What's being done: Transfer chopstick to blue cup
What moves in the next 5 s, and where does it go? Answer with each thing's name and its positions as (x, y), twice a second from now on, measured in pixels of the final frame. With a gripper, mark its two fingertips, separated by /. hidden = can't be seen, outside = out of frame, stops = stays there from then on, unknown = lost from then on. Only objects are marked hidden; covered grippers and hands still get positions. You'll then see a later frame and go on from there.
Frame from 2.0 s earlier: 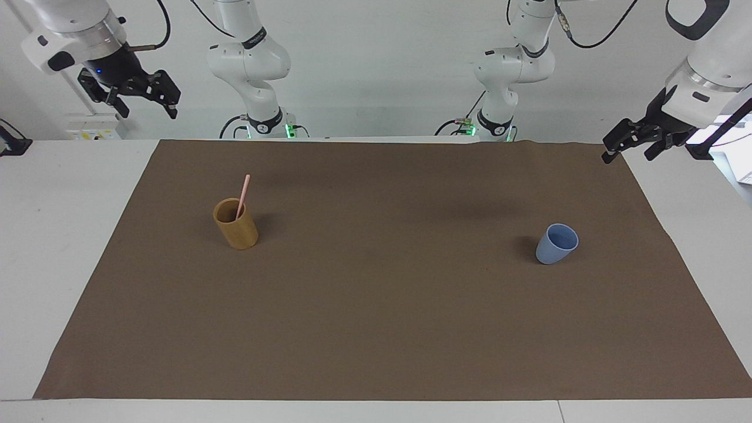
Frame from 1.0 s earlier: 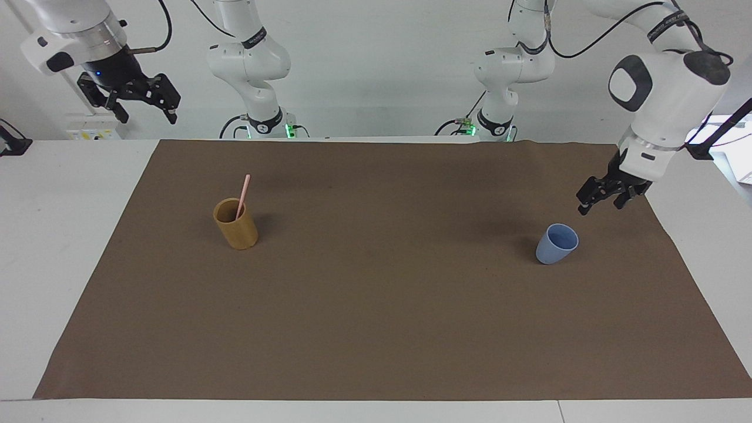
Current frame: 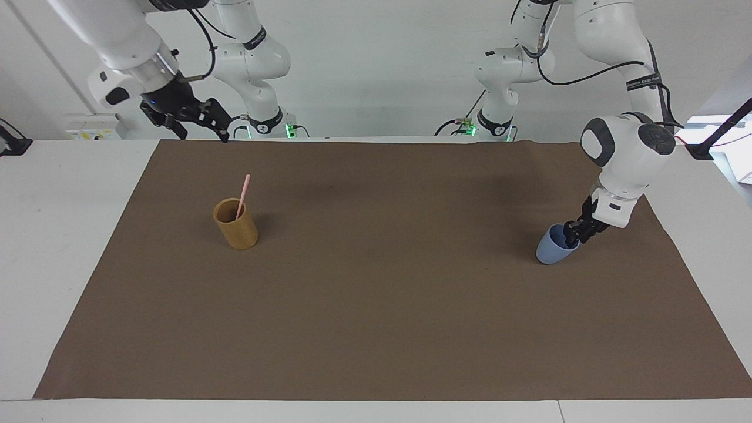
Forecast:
pink chopstick: (240, 209) (240, 209) (240, 209) (240, 209) (241, 210) (245, 213) (235, 201) (234, 165) (322, 145) (405, 160) (423, 182)
blue cup: (557, 243) (494, 245) (434, 238) stops
left gripper: (183, 137)/(226, 140) (251, 184)/(254, 181) (245, 192)/(248, 188) (250, 196)/(253, 192) (251, 195)/(255, 191) (250, 192)/(255, 187) (240, 174)/(244, 169) (239, 135)/(244, 130) (333, 114)/(337, 108) (419, 133)/(424, 127) (436, 160)/(440, 154)
right gripper: (569, 242)/(576, 244) (501, 239)/(508, 242) (439, 230)/(452, 231) (478, 219)/(508, 214) (594, 183)/(634, 173) (600, 183)/(641, 175) stops

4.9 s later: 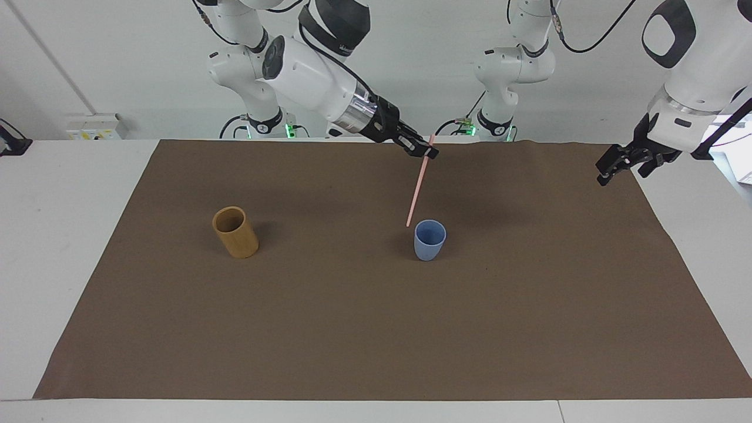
pink chopstick: (419, 181) (439, 189) (440, 192) (442, 212) (443, 223) stops
left gripper: (432, 157)/(437, 152) (451, 169)/(456, 163) (452, 173)/(458, 167) (450, 180)/(458, 175) (403, 193)/(411, 188) (367, 188)/(382, 186) (331, 183)/(352, 184) (309, 180)/(333, 181) (314, 181)/(331, 180) (318, 182)/(328, 178) (319, 182)/(325, 176)

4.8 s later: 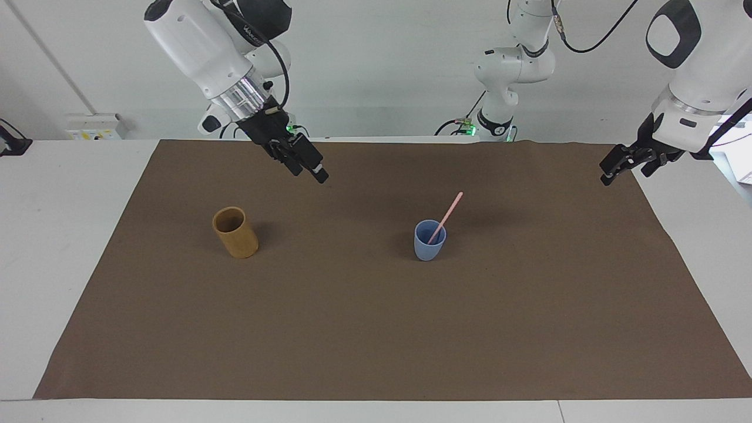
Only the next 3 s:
left gripper: (321, 182)/(327, 176) (315, 181)/(321, 175) (309, 179)/(315, 173) (256, 166)/(262, 160) (191, 150)/(215, 150) (155, 151)/(198, 157) (134, 160)/(181, 165)

